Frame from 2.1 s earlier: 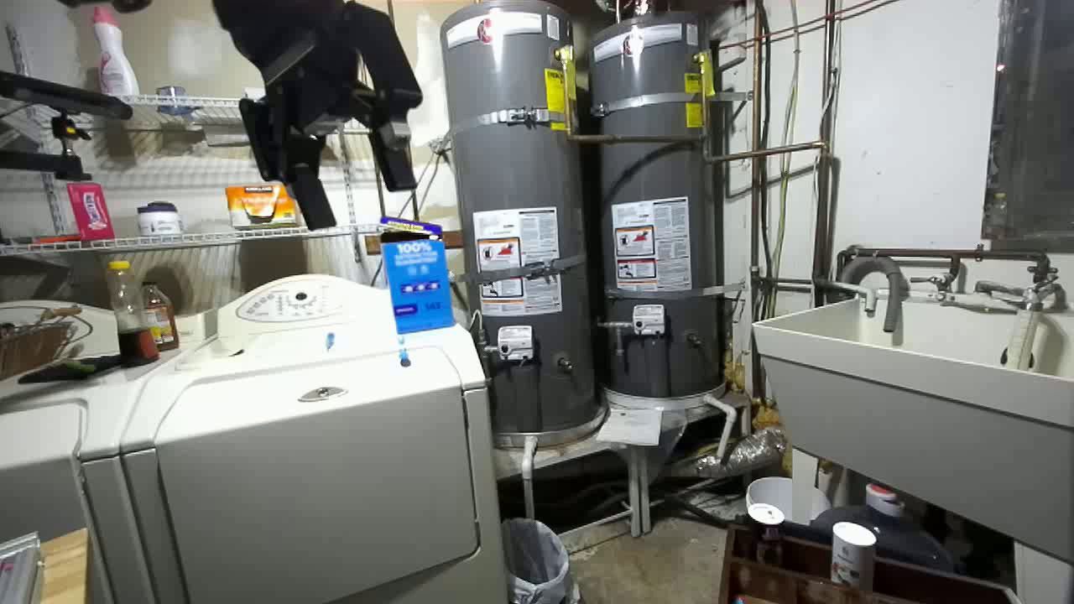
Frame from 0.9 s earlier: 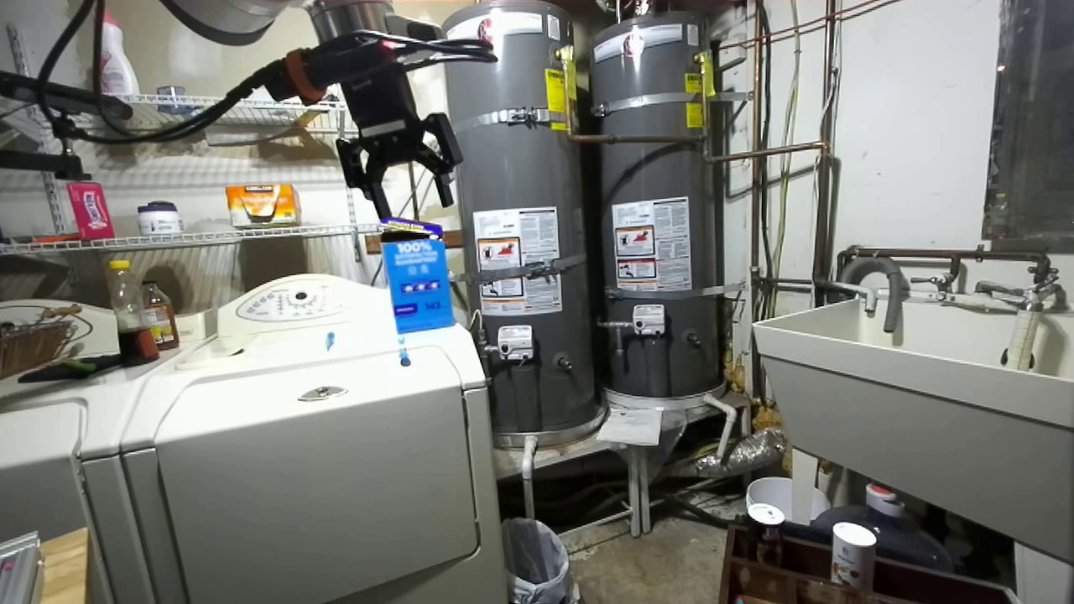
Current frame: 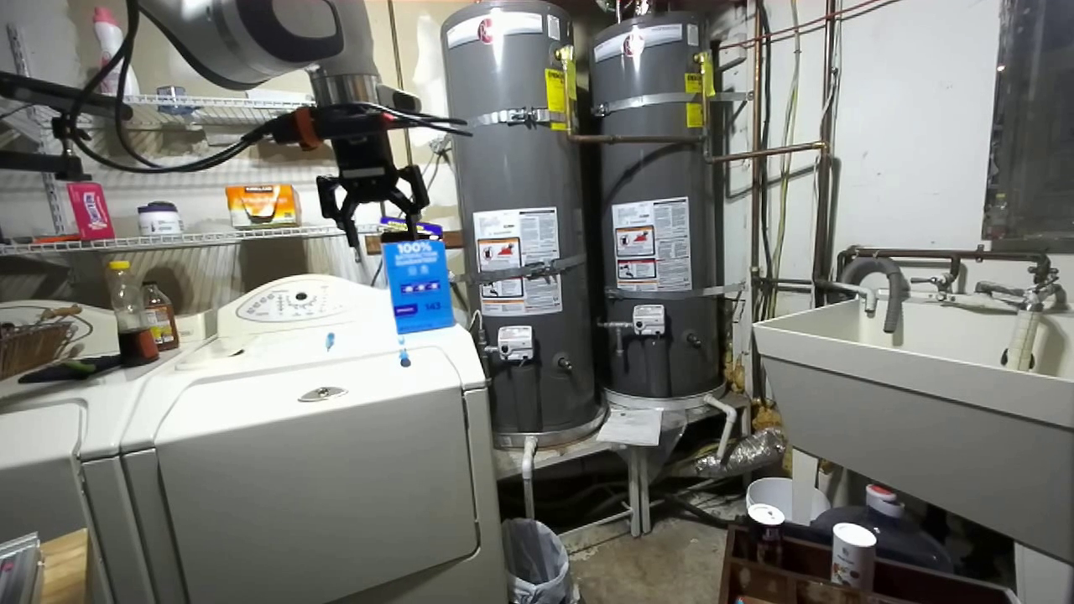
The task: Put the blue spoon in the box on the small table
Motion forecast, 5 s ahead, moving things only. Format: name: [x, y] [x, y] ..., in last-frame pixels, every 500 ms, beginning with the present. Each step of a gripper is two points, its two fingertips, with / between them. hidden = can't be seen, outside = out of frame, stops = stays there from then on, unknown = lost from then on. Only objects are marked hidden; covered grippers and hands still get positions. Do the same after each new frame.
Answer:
gripper: [413, 240]/[358, 246] [424, 253]/[372, 258] [422, 278]/[372, 279] [422, 275]/[372, 276] [431, 270]/[384, 270] [417, 267]/[371, 269] [398, 282]/[356, 290] [419, 316]/[378, 323] [418, 323]/[378, 331] [427, 334]/[389, 340] [418, 339]/[384, 343]

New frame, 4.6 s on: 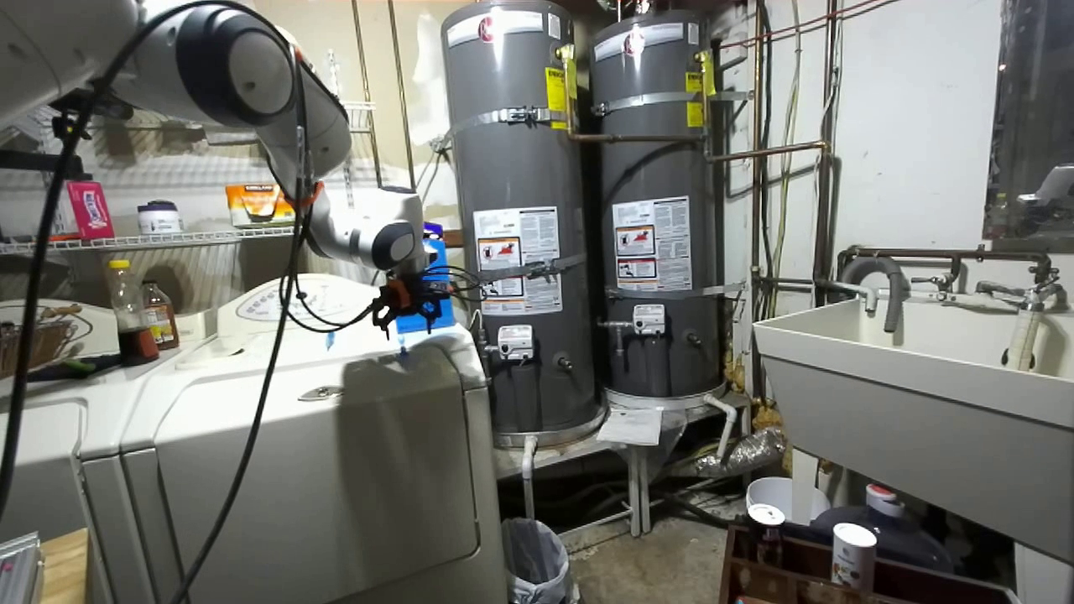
blue spoon: [403, 351] [403, 351] [403, 351] [404, 349] [426, 342] [445, 347] [472, 359] [495, 385] [514, 421] [529, 443] [560, 457]
gripper: [426, 333]/[389, 339] [415, 342]/[384, 346] [413, 347]/[391, 349] [407, 346]/[401, 347] [428, 336]/[423, 337] [451, 343]/[445, 344] [465, 347]/[459, 347] [524, 392]/[517, 393] [545, 443]/[538, 442] [538, 440]/[531, 440] [567, 449]/[559, 449]

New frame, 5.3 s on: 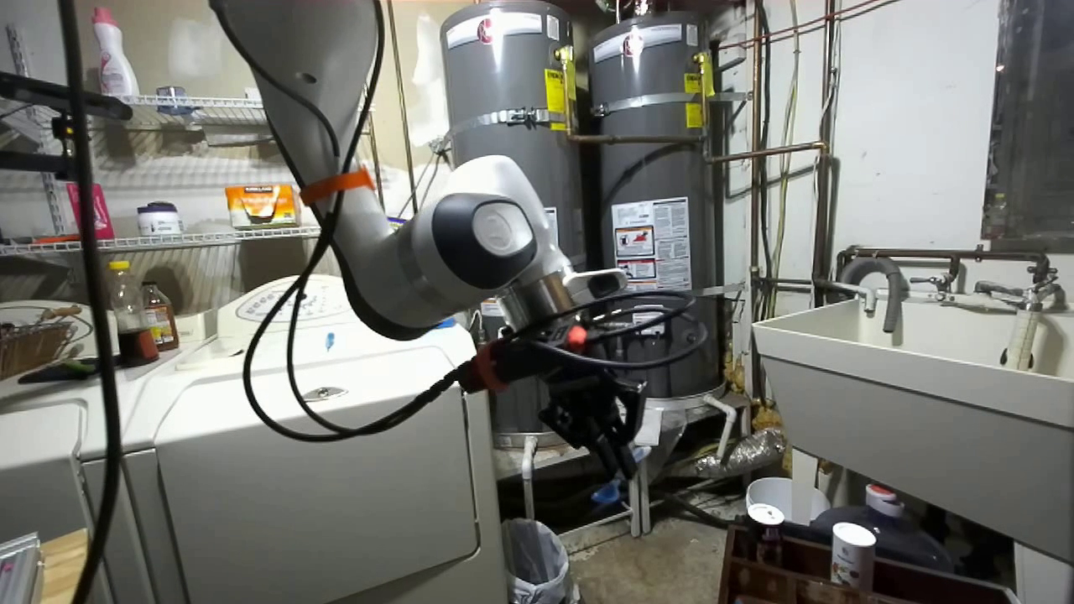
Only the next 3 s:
blue spoon: [619, 480] [673, 508] [713, 563] hidden hidden hidden hidden
gripper: [630, 473]/[619, 475] [688, 505]/[675, 505] [727, 565]/[712, 564] outside/[731, 602] outside outside outside

